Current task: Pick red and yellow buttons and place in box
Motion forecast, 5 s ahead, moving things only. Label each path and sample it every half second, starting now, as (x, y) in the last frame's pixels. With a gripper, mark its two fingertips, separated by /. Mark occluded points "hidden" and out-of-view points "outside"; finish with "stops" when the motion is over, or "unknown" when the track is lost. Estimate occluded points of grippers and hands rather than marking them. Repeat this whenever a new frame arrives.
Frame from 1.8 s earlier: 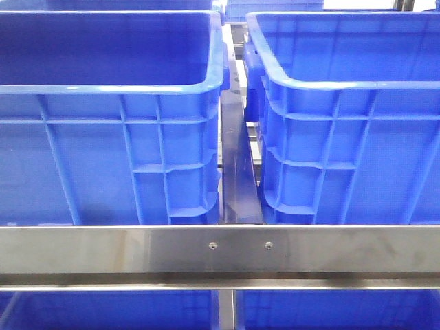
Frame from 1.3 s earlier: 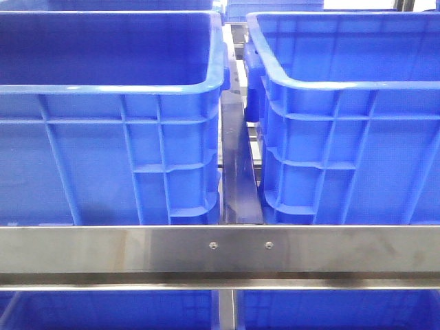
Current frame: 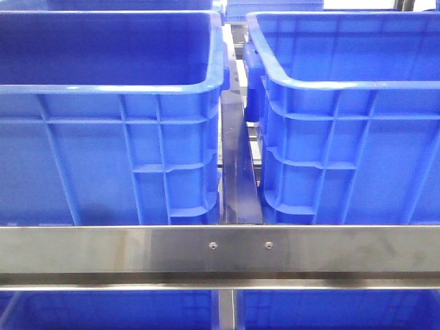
left gripper: outside outside (66, 45)/(114, 40) (81, 86)/(126, 82) (89, 115)/(132, 110) (99, 124)/(127, 120) (101, 68)/(122, 64) outside outside outside outside

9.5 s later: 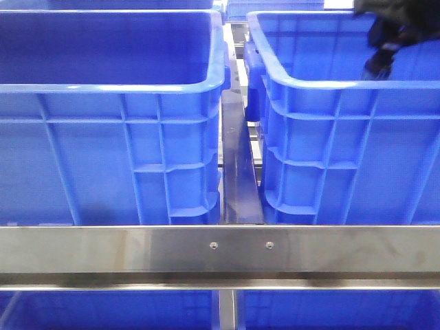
red push button: (381, 61) (363, 76) (362, 81) (360, 85) (359, 89) stops
right gripper: (371, 44)/(397, 47) (351, 67)/(378, 67) (345, 69)/(379, 69) (340, 71)/(380, 70) (336, 73)/(380, 72) outside outside outside outside outside outside

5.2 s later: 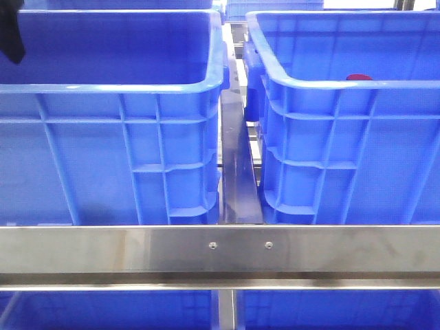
left gripper: (0, 66)/(18, 62) (0, 94)/(15, 91) (0, 122)/(13, 119) (0, 109)/(8, 105) (0, 80)/(7, 76) outside outside outside outside outside outside

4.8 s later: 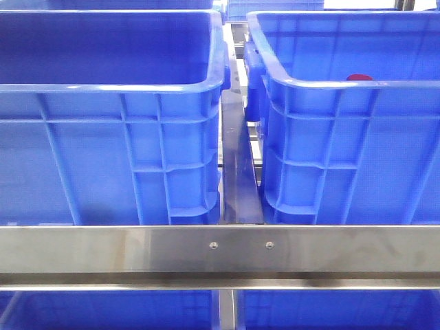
yellow push button: hidden hidden hidden hidden hidden hidden hidden hidden (432, 43) (431, 63) (427, 81)
right gripper: outside outside outside outside outside outside outside outside (429, 28)/(439, 30) (419, 55)/(439, 57) (410, 77)/(437, 78)

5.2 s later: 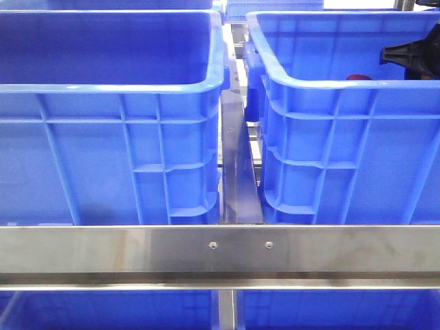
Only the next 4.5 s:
right gripper: (406, 84)/(434, 85) (400, 75)/(438, 75) outside outside outside outside outside outside outside outside

